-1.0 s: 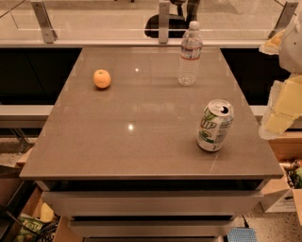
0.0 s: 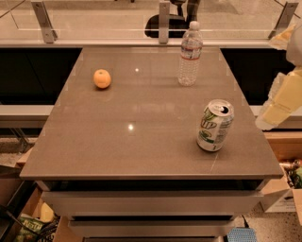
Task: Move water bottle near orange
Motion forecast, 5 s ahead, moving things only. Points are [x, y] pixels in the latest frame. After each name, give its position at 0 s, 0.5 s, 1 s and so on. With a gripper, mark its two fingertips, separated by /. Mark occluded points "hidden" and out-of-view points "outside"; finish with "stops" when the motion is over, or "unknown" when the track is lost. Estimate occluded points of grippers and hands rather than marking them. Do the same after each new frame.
robot gripper with yellow fingers: [260, 124]/[271, 43] [256, 112]/[281, 42] [252, 99]/[286, 37] [245, 90]/[283, 32] [237, 86]/[277, 30] [227, 79]/[266, 28] [216, 72]/[256, 27] [207, 67]/[246, 27] [199, 65]/[236, 29] [193, 63]/[228, 29] [185, 62]/[219, 29]

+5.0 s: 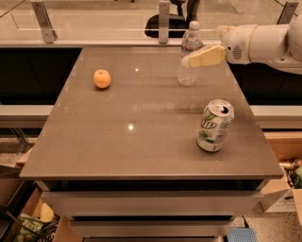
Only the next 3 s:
clear plastic water bottle: [190, 56] [190, 56] [190, 56] [180, 56] [151, 57] [152, 57] [154, 55]
robot gripper with yellow fingers: [185, 62]/[219, 29] [178, 62]/[210, 28] [172, 60]/[202, 27] [172, 55]/[193, 32] [177, 46]/[180, 38] [176, 45]/[178, 39] [175, 45]/[177, 40]

